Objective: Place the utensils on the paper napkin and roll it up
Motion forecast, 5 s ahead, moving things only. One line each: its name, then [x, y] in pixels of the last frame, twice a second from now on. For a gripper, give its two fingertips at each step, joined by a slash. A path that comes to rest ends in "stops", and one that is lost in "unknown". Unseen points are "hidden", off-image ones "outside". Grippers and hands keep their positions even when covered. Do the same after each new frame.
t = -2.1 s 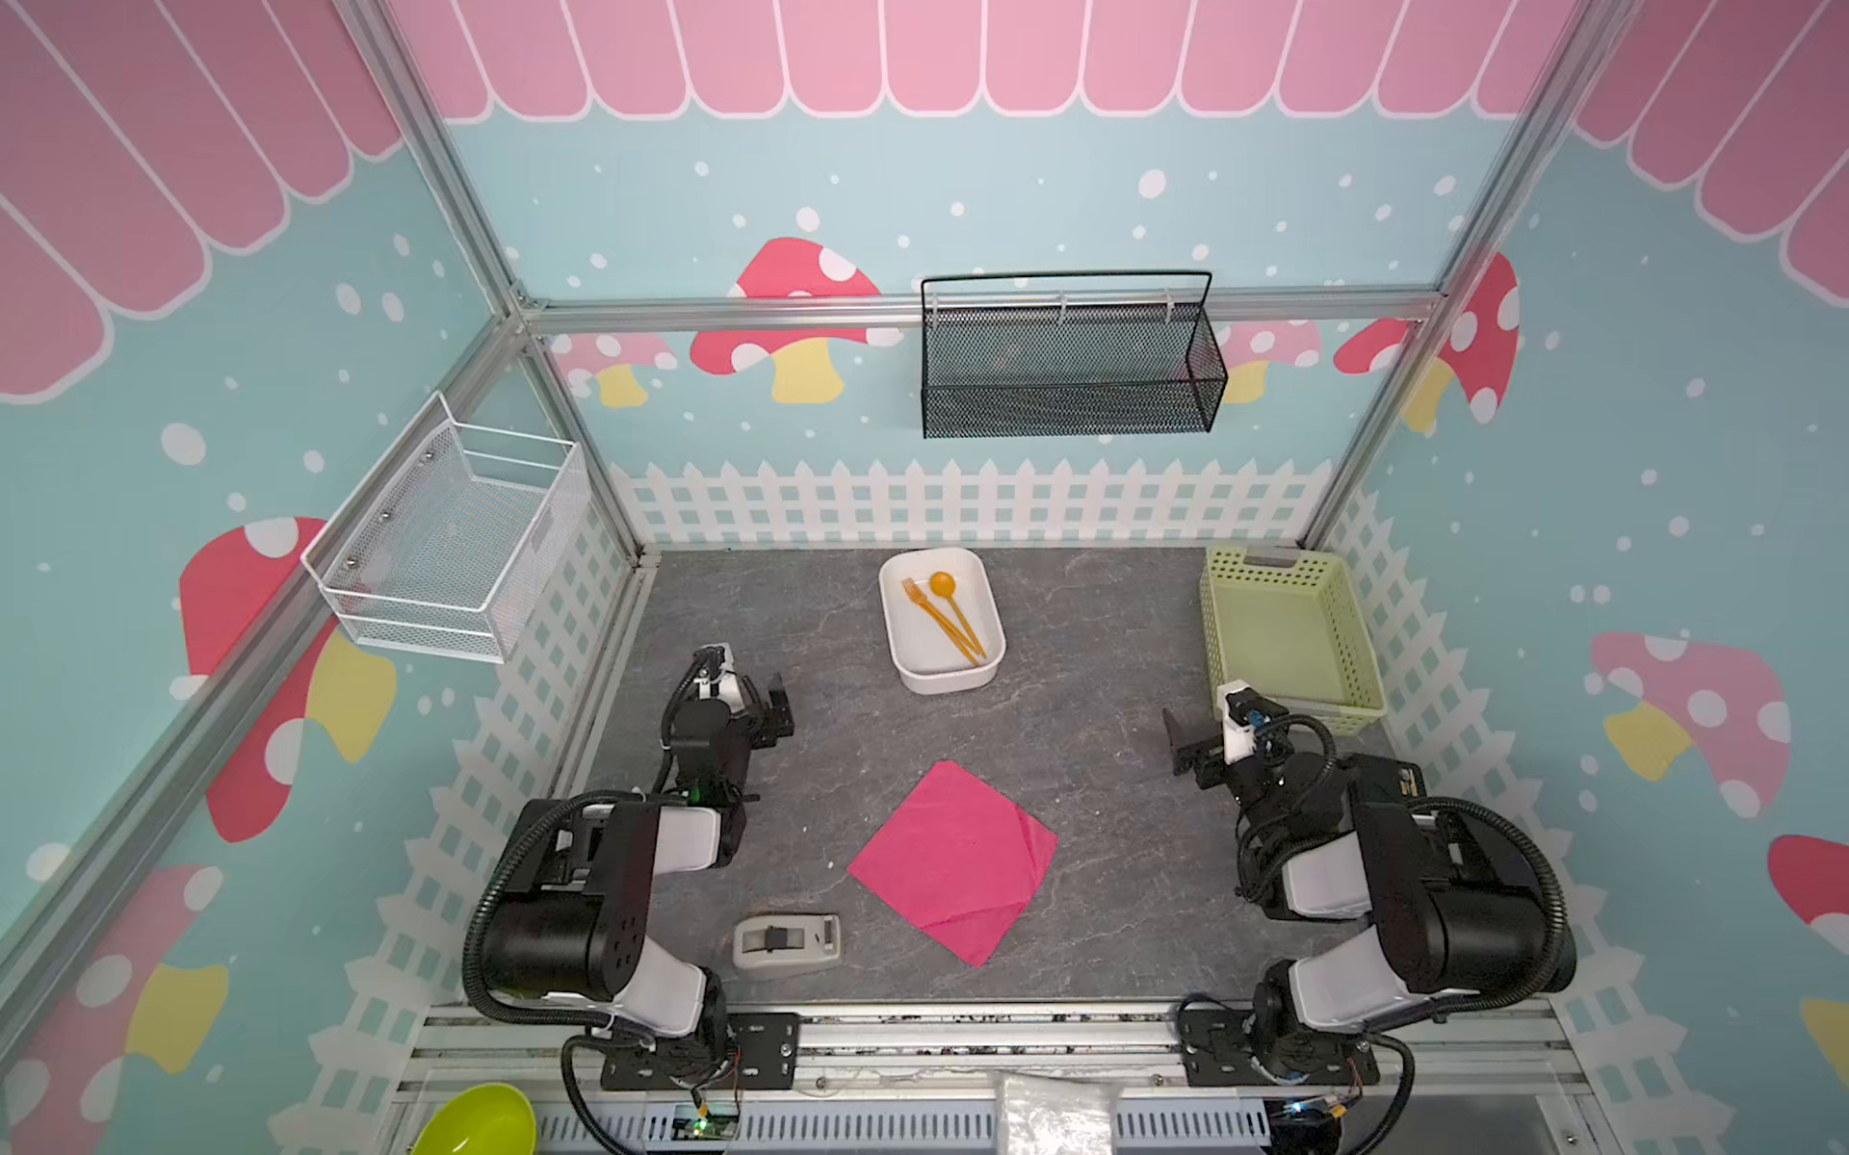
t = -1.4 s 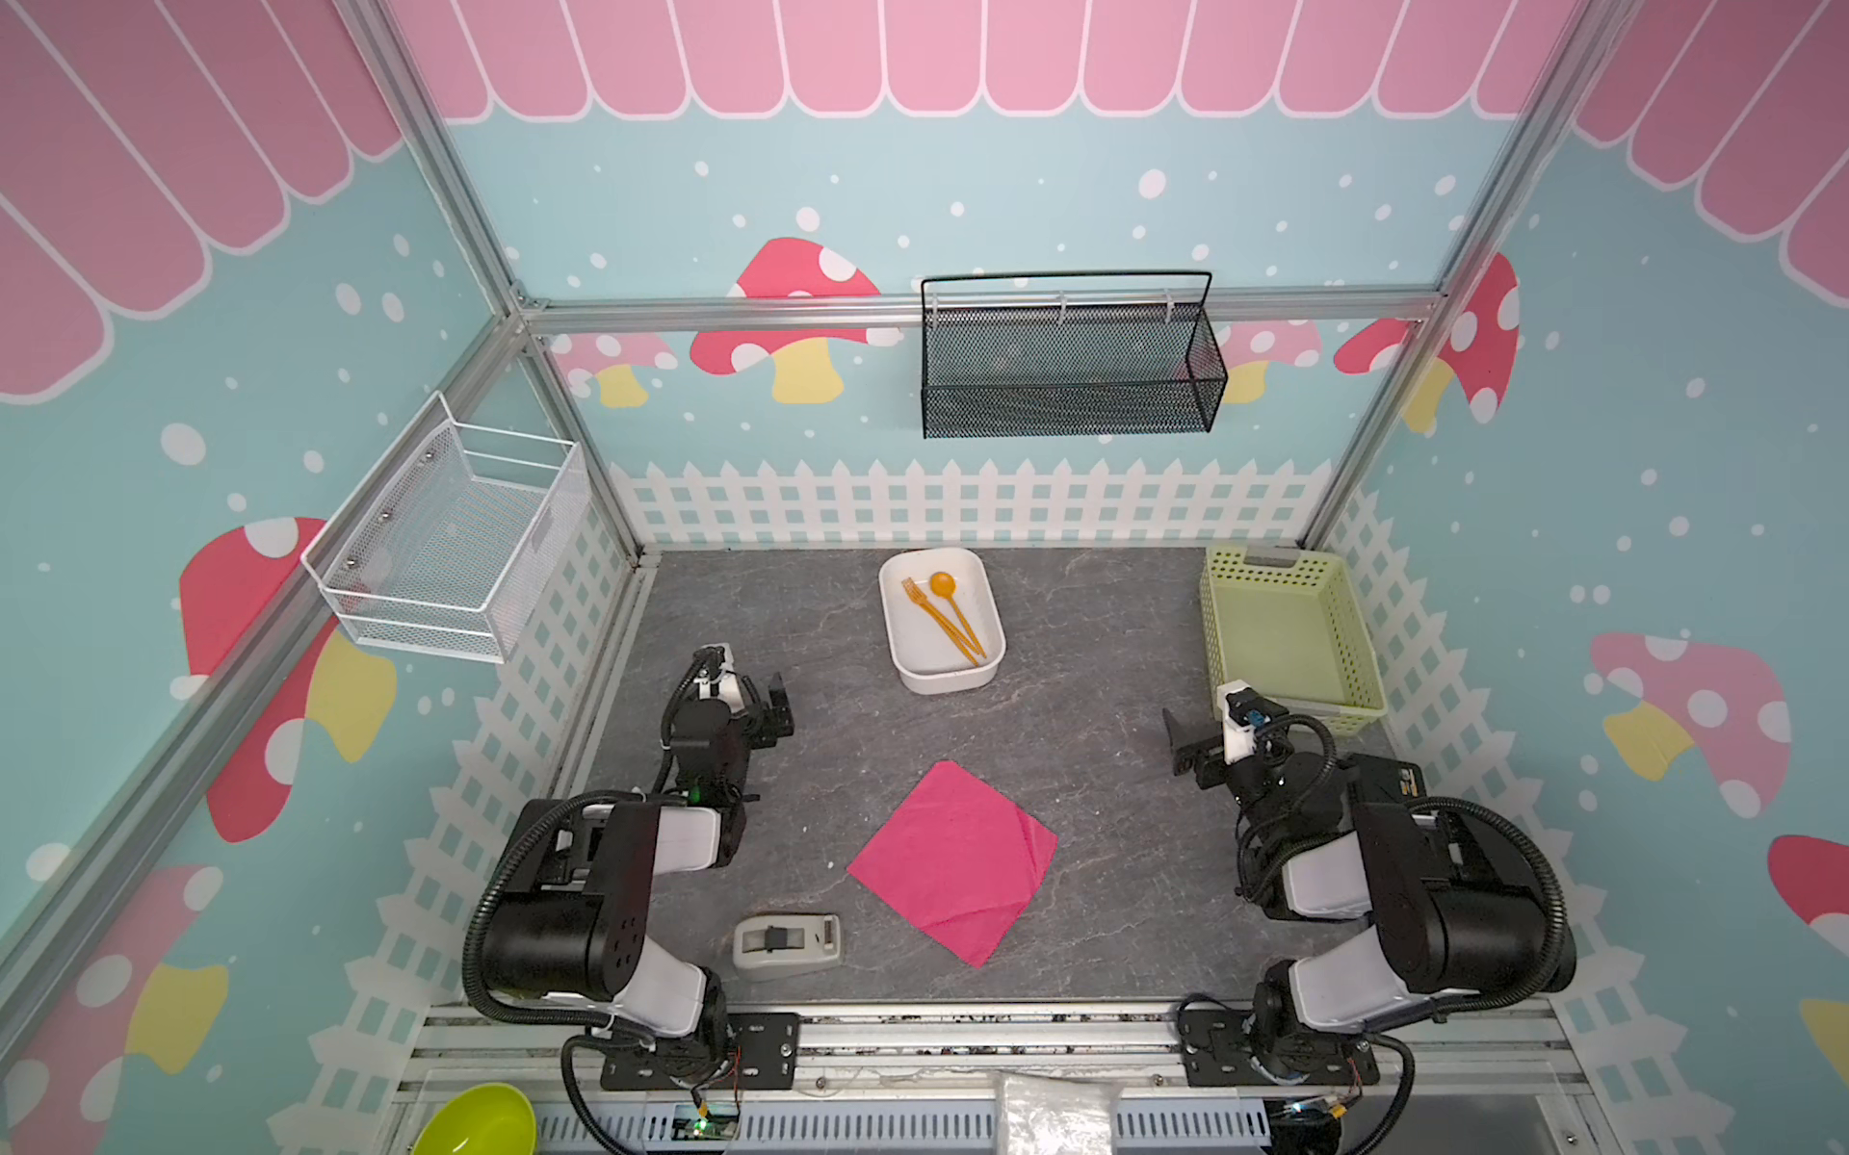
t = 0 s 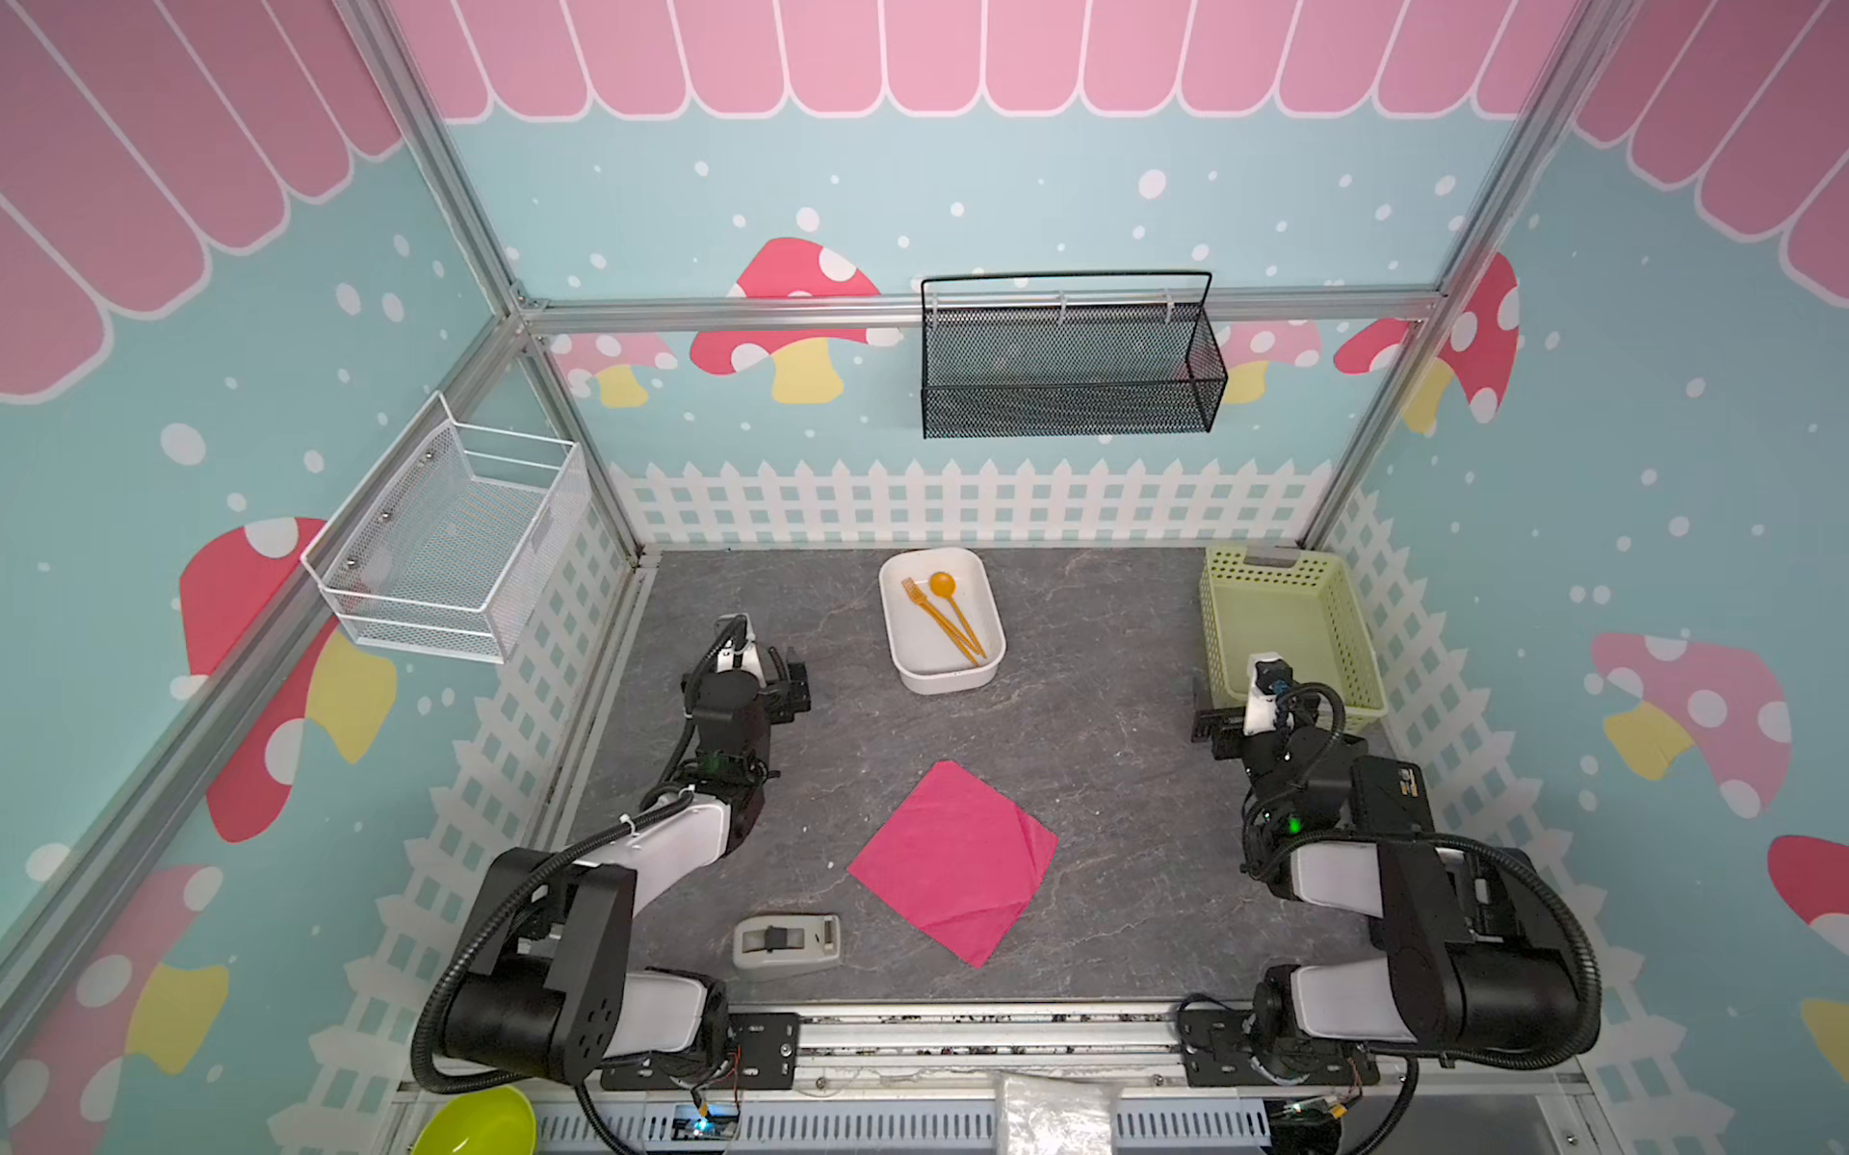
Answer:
green plastic basket: [1289, 635] [1289, 635] [1289, 635] [1288, 636] [1273, 636] [1210, 622] [1147, 609] stops
robot's left gripper: [715, 661]/[788, 653] [771, 614]/[843, 607] [787, 630]/[859, 632] [792, 644]/[861, 650] [796, 648]/[865, 655] [800, 649]/[869, 655] [802, 651]/[871, 657] [805, 656]/[872, 661] [850, 638]/[901, 634] [867, 652]/[911, 648] [855, 667]/[895, 665]
robot's right gripper: [1198, 681]/[1272, 674] [1222, 624]/[1293, 628] [1210, 608]/[1259, 613] [1205, 616]/[1231, 620] [1206, 638]/[1215, 639] [1151, 628]/[1155, 629] [1085, 617]/[1088, 618] [1064, 616]/[1079, 621] [1059, 604]/[1077, 609] [1039, 693]/[1056, 695] [1035, 700]/[1051, 702]

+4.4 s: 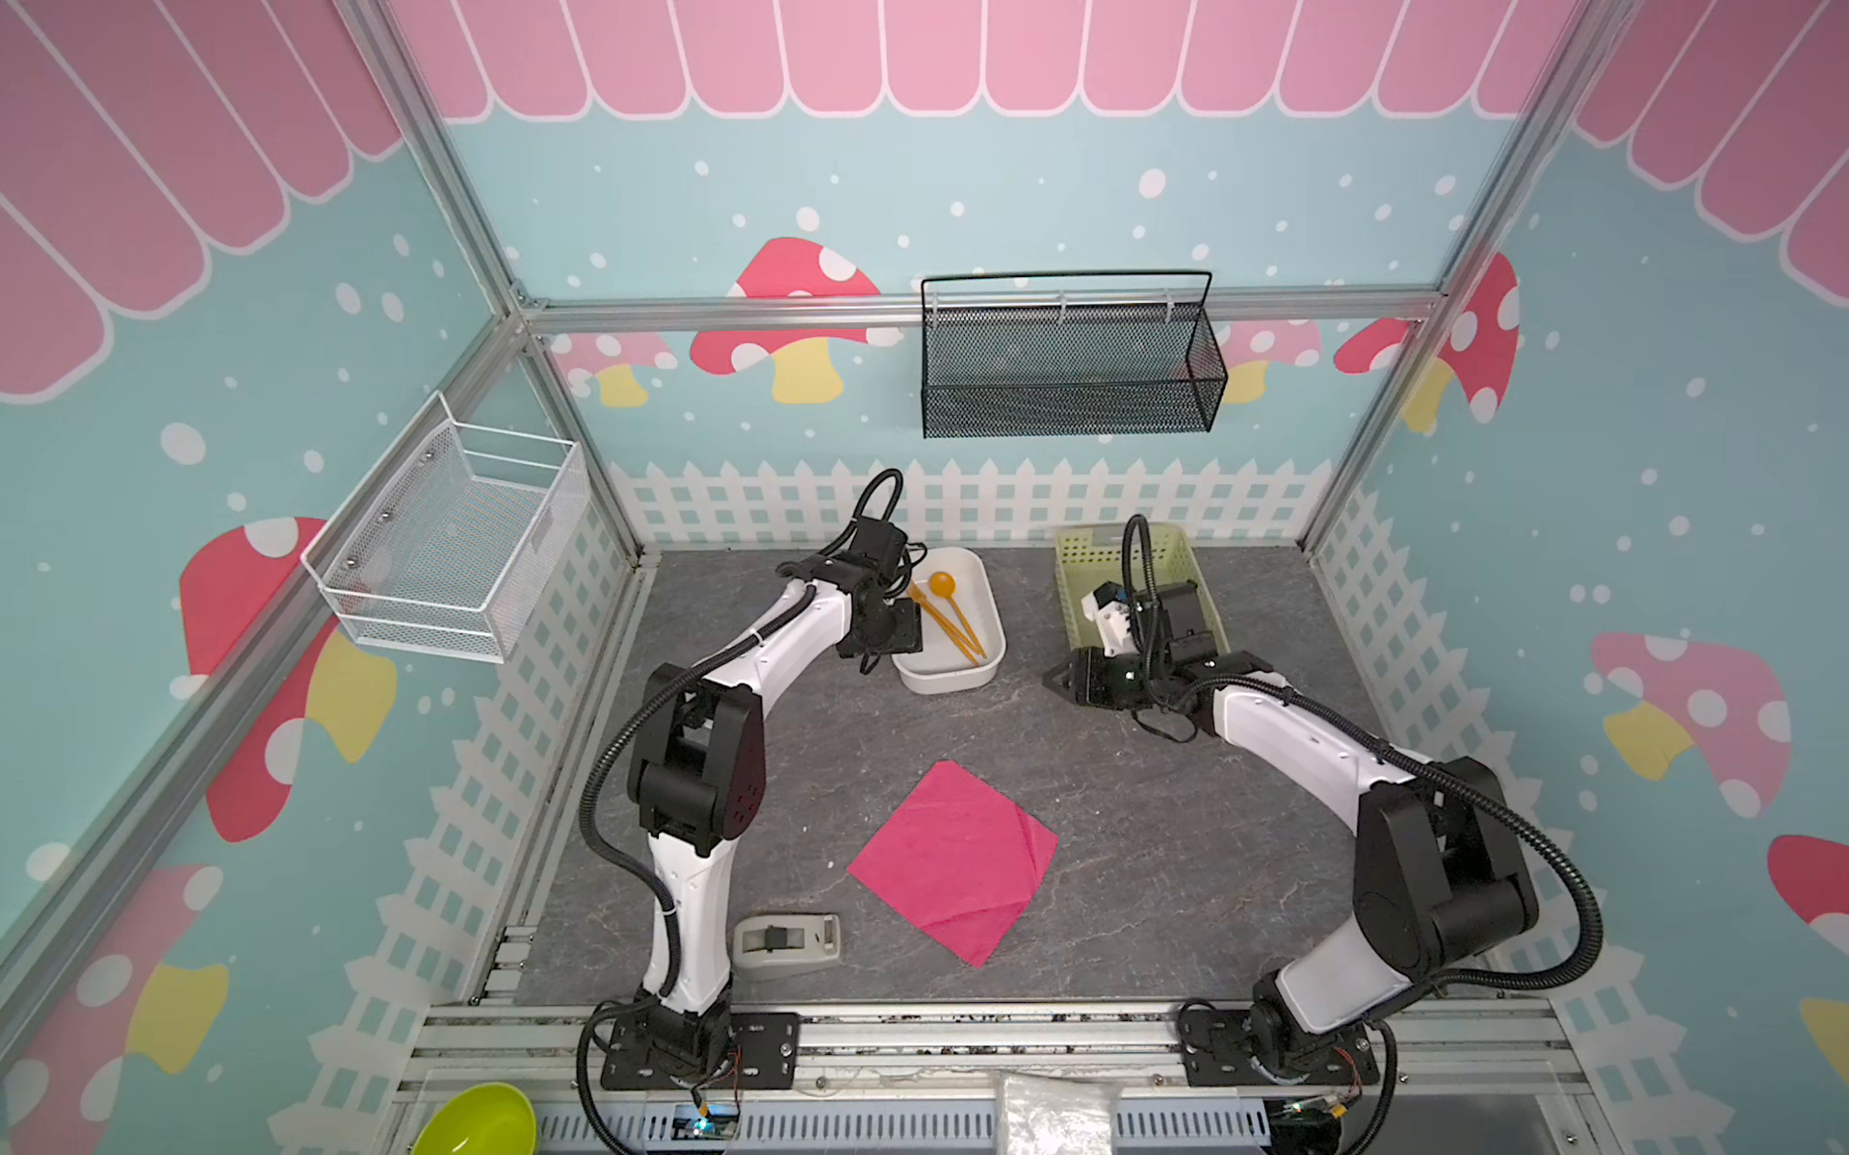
white plastic tub: [942, 618] [927, 633] [913, 649] [895, 663] [879, 664] stops
orange spoon: [956, 609] [947, 626] [938, 642] [924, 658] [908, 658] stops
orange fork: [939, 618] [928, 633] [916, 649] [901, 663] stops
orange knife: [945, 624] [933, 640] [922, 657] [907, 672] stops
pink paper napkin: [953, 860] [953, 860] [953, 860] [953, 860] [953, 860] [953, 860] [960, 851] [968, 841] [985, 828] stops
robot's left gripper: [870, 643]/[914, 639] [856, 663]/[899, 661] [850, 686]/[867, 685] [827, 703]/[834, 702] [813, 712]/[824, 709] [818, 715]/[838, 709] [808, 701]/[834, 693] [806, 690]/[833, 682] [826, 671]/[853, 663] [849, 668]/[876, 662] [850, 668]/[876, 661]
robot's right gripper: [1045, 676]/[1062, 679] [1035, 699]/[1052, 702] [1035, 700]/[1051, 702] [1032, 703]/[1048, 705] [984, 757]/[999, 756] [944, 785]/[958, 784] [951, 788]/[965, 787] [977, 772]/[992, 770] [1005, 770]/[1020, 769] [1003, 768]/[1018, 766] [987, 760]/[1000, 758]

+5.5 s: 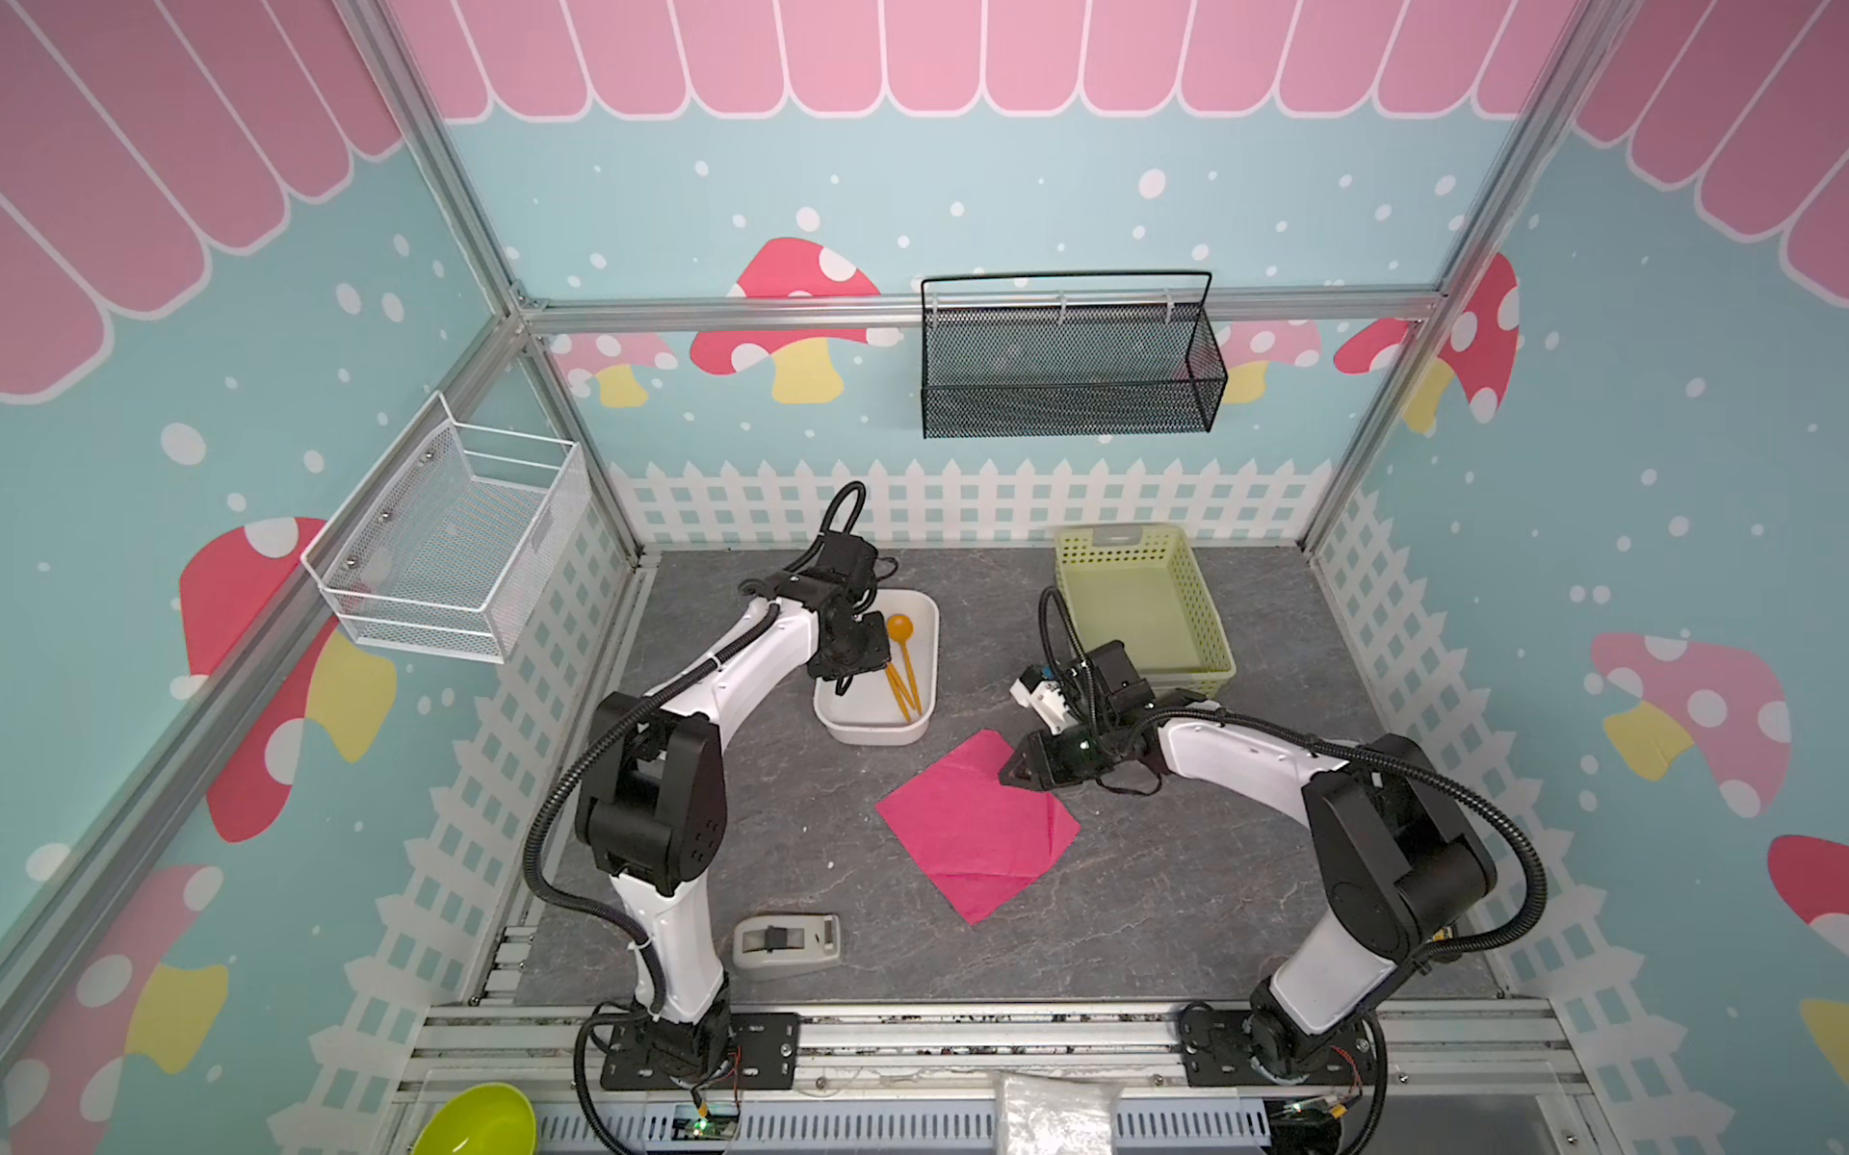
orange spoon: [907, 658] [907, 658] [907, 658] [907, 658] [907, 658] [906, 660] [905, 661] [906, 661] [901, 659] [908, 672] [950, 746]
robot's left gripper: [851, 665]/[877, 658] [853, 663]/[879, 657] [857, 663]/[883, 657] [872, 656]/[897, 651] [896, 645]/[912, 641] [900, 663]/[911, 661] [902, 665]/[910, 663] [906, 665]/[910, 665] [898, 655]/[902, 654] [904, 671]/[909, 670] [954, 745]/[959, 745]
robot's right gripper: [1000, 776]/[1013, 774] [1029, 826]/[1045, 825] [1043, 826]/[1060, 822] [1045, 807]/[1062, 804] [1043, 772]/[1059, 769] [1047, 772]/[1064, 769] [1048, 771]/[1065, 769] [1049, 771]/[1065, 769] [1049, 761]/[1067, 758] [1061, 754]/[1079, 752] [1081, 748]/[1099, 745]

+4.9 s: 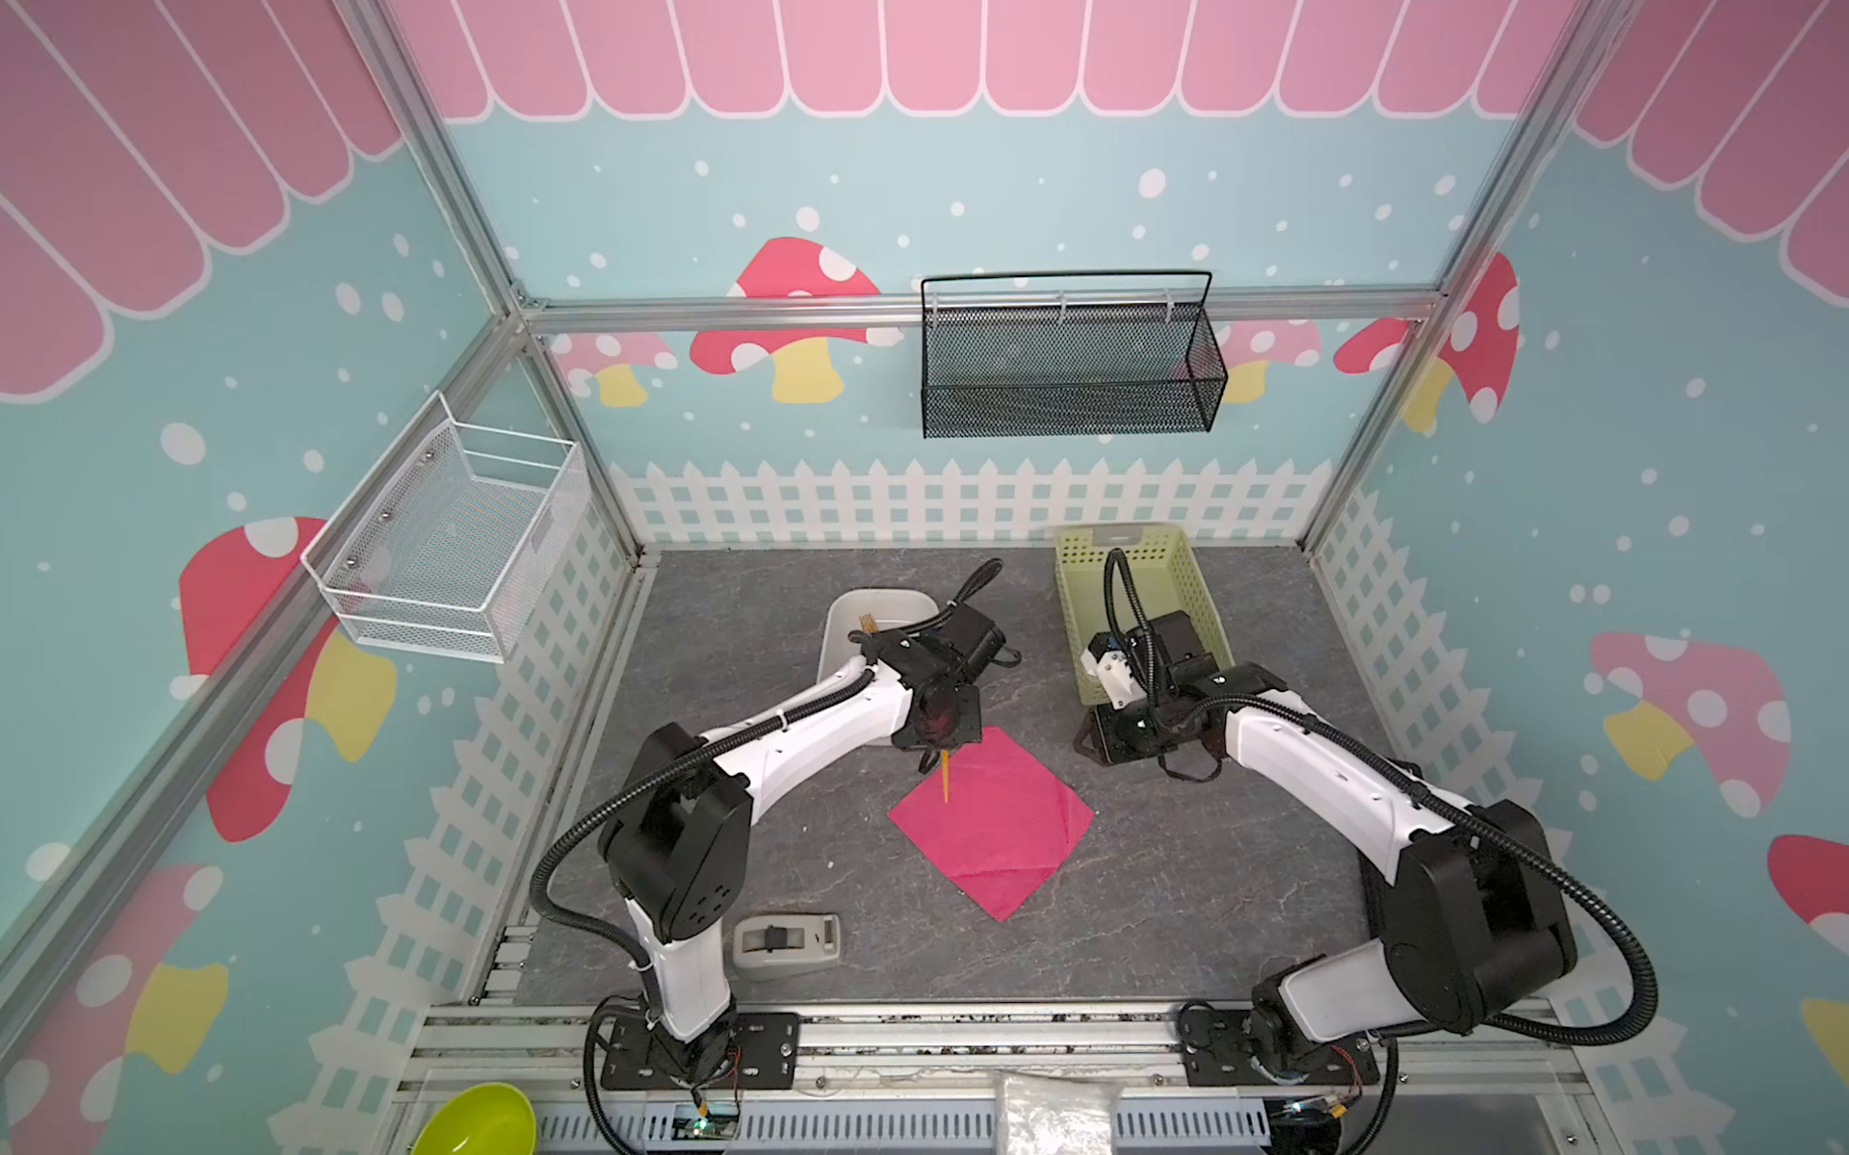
orange spoon: [945, 736] [974, 783] [967, 795] stops
robot's left gripper: [942, 731]/[947, 730] [970, 778]/[976, 777] [963, 788]/[969, 788] [961, 801]/[967, 800] [961, 803]/[968, 802] [960, 804]/[971, 803] [962, 804]/[972, 803] [965, 803]/[973, 802] [964, 804]/[972, 803] [963, 804]/[975, 804] [975, 769]/[989, 769]

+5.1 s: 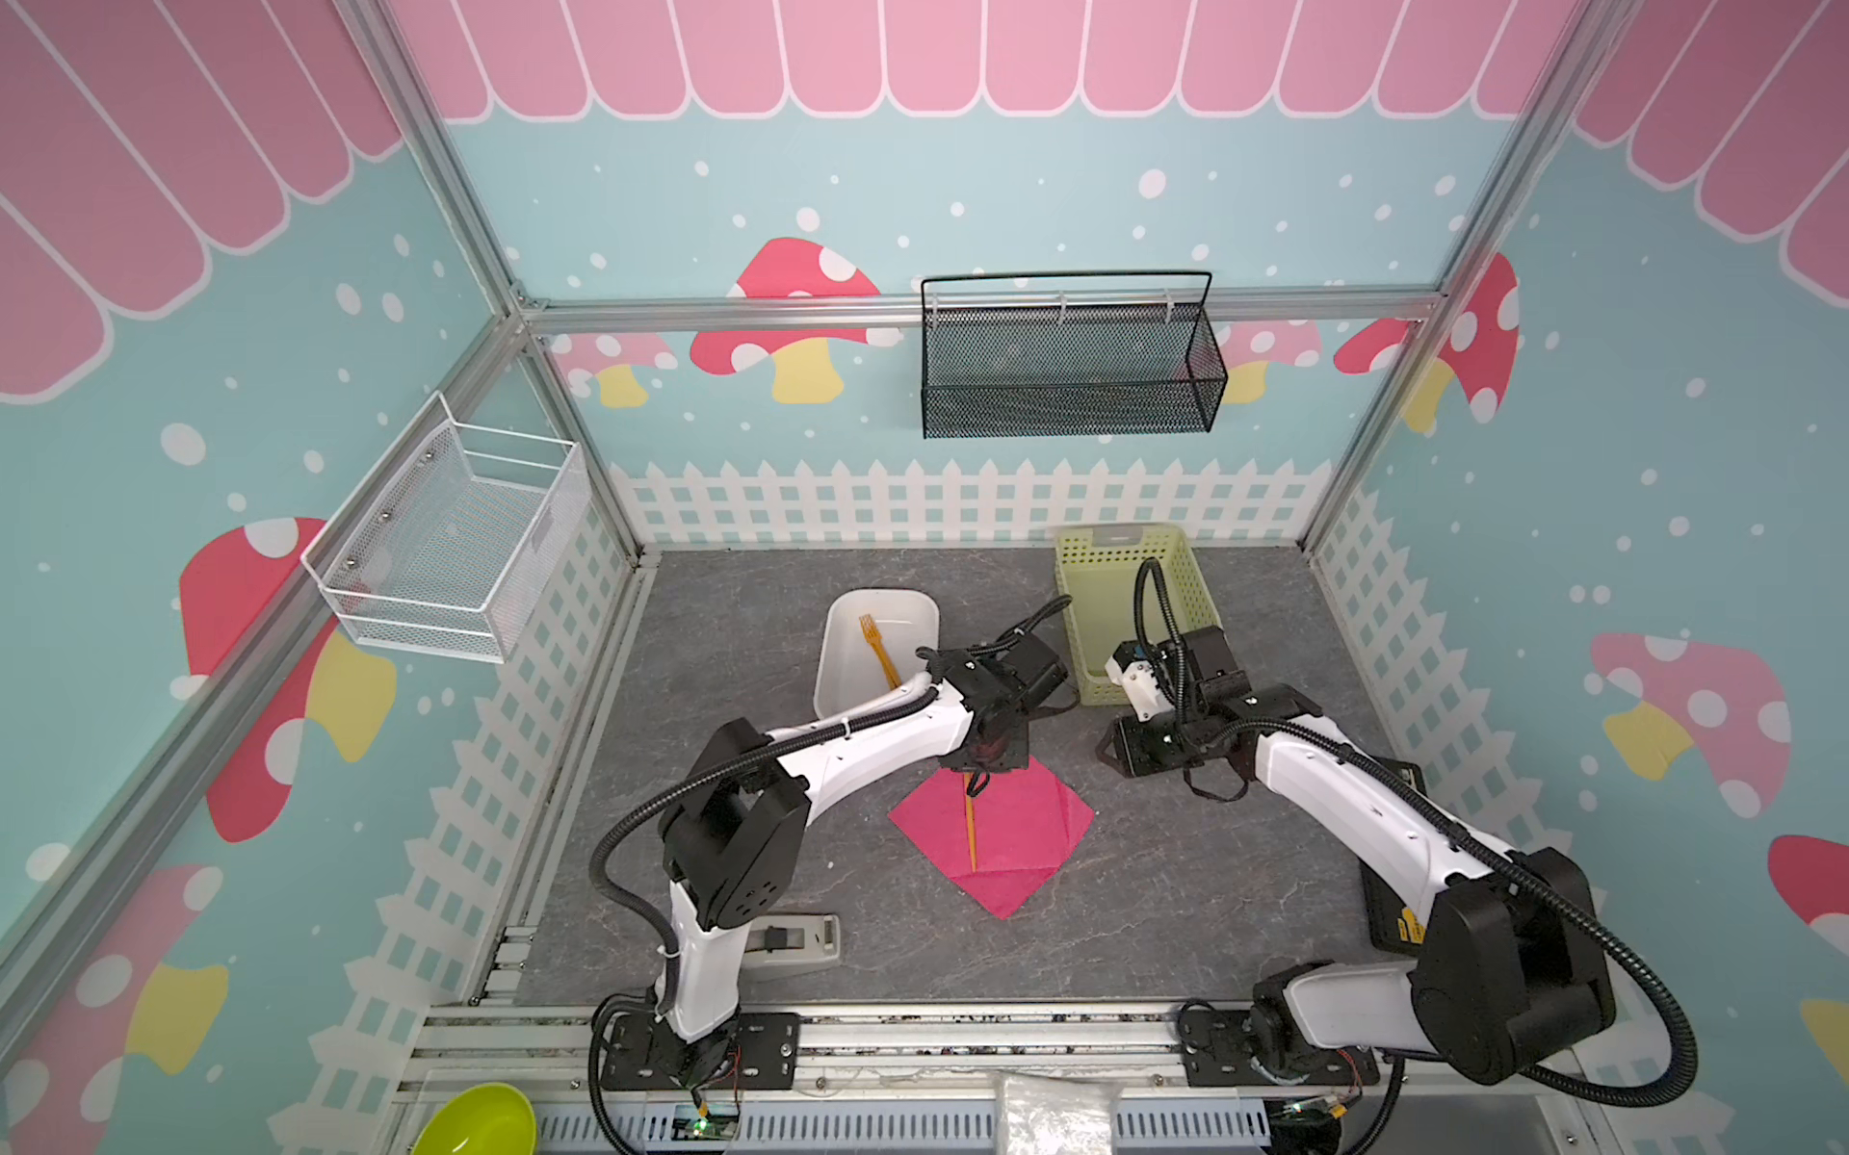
orange fork: [887, 664] [887, 664] [887, 664] [888, 665] [889, 667] [889, 667] [885, 665] [877, 653] [916, 676] [982, 757] [993, 789]
robot's left gripper: [978, 756]/[992, 756] [903, 668]/[917, 665] [875, 650]/[887, 647] [874, 647]/[885, 643] [878, 653]/[888, 650] [880, 654]/[886, 652] [876, 656]/[881, 654] [866, 635]/[871, 634] [910, 662]/[916, 662] [980, 732]/[986, 732] [993, 773]/[999, 773]
robot's right gripper: [1098, 753]/[1117, 749] [1096, 734]/[1115, 731] [1096, 732]/[1115, 729] [1099, 731]/[1118, 728] [1101, 732]/[1120, 729] [1103, 731]/[1122, 728] [1104, 731]/[1123, 728] [1106, 725]/[1125, 721] [1112, 719]/[1131, 716] stops

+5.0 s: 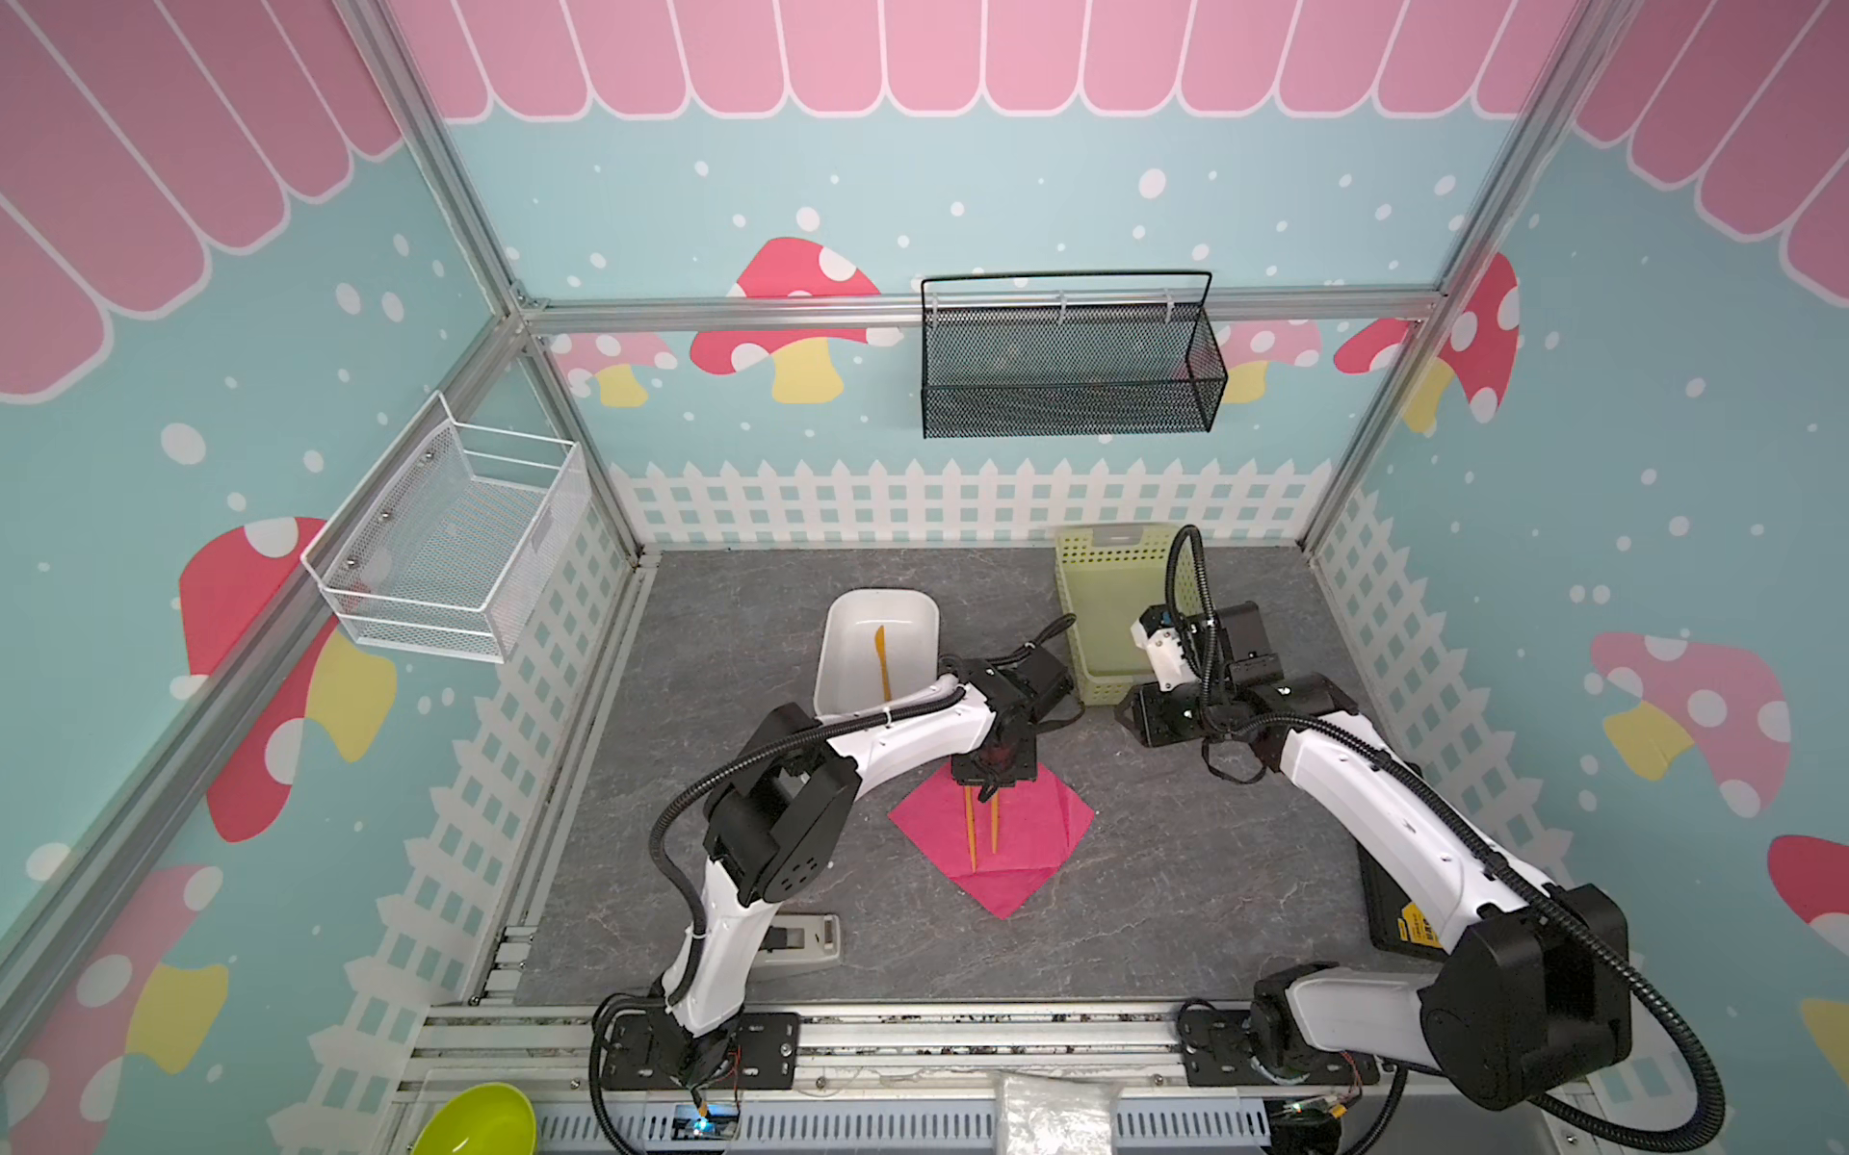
robot's left gripper: [993, 775]/[998, 775] [989, 785]/[995, 785] [983, 786]/[991, 786] [981, 786]/[991, 785] [982, 785]/[989, 785] [984, 785]/[990, 784] [984, 786]/[991, 786] [982, 786]/[992, 786] [989, 726]/[1002, 725] [904, 659]/[921, 655] [875, 667]/[891, 664]

